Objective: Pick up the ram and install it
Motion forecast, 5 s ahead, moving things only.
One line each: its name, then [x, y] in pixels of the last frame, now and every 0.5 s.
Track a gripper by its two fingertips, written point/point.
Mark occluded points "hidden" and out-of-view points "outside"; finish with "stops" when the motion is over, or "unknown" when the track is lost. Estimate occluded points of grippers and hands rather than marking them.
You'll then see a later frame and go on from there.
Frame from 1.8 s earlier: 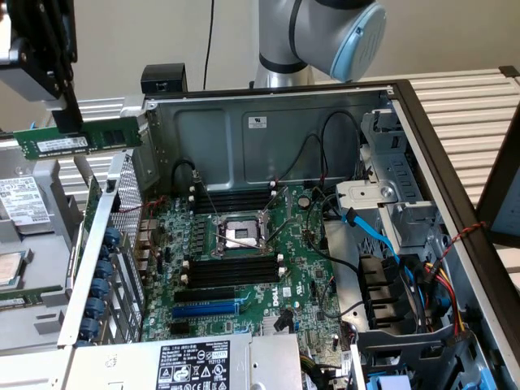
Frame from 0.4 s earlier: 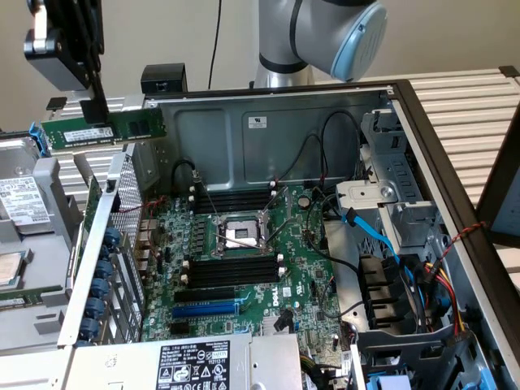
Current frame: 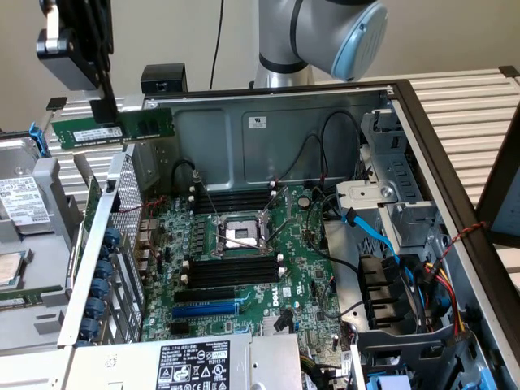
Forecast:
green RAM stick: [114, 128] [128, 128] [143, 128] [159, 128] [168, 129] [175, 129] [175, 129] [172, 130] [171, 130] [180, 128] [188, 127]
black robot gripper: [106, 122]/[108, 117] [120, 121]/[122, 116] [136, 121]/[138, 116] [153, 122]/[154, 117] [162, 122]/[163, 117] [169, 123]/[171, 118] [169, 123]/[171, 118] [166, 123]/[168, 118] [166, 123]/[167, 118] [174, 122]/[175, 117] [183, 121]/[184, 116]

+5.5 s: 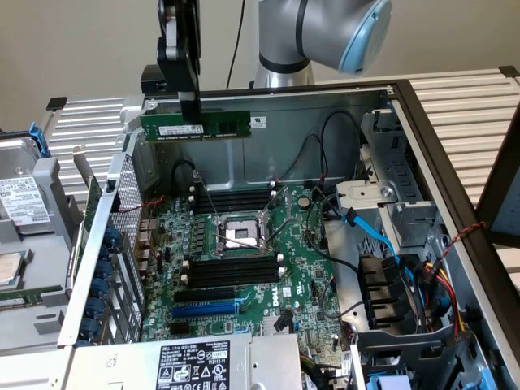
green RAM stick: [196, 126] [199, 125] [208, 124] [223, 122] [223, 122] [224, 123] [225, 128] [225, 133] [226, 138] [227, 145] [228, 153]
black robot gripper: [191, 120]/[192, 115] [194, 120]/[195, 115] [204, 118]/[205, 113] [219, 116]/[220, 111] [219, 116]/[220, 111] [220, 117]/[220, 112] [220, 122]/[221, 118] [221, 128]/[222, 123] [222, 133]/[223, 128] [223, 139]/[224, 134] [224, 148]/[225, 143]

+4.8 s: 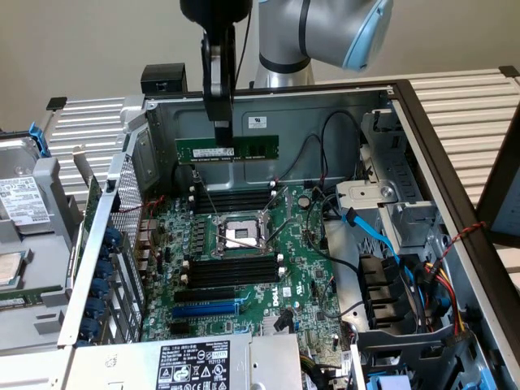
green RAM stick: [227, 149] [228, 159] [229, 169] [229, 180] [230, 188] [231, 196] [231, 204] [232, 211] [232, 219] [232, 226] [232, 234]
black robot gripper: [223, 144]/[224, 139] [225, 154]/[225, 149] [226, 164]/[226, 159] [227, 175]/[227, 171] [227, 183]/[227, 178] [227, 191]/[228, 186] [228, 199]/[229, 194] [228, 207]/[229, 202] [229, 215]/[229, 210] [229, 222]/[229, 217] [229, 230]/[229, 225]

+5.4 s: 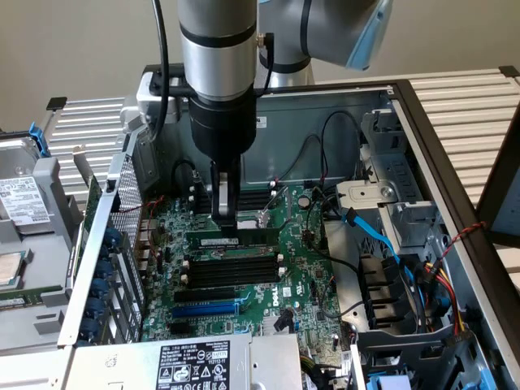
green RAM stick: [232, 240] [228, 249] [228, 253] [229, 255] [230, 255] [230, 256] [230, 258] [231, 259] stops
black robot gripper: [229, 236]/[229, 231] [224, 244]/[225, 240] [224, 249]/[224, 244] [225, 250]/[225, 246] [226, 251]/[227, 246] [227, 252]/[228, 247] [227, 254]/[228, 249] [227, 255]/[228, 250] stops

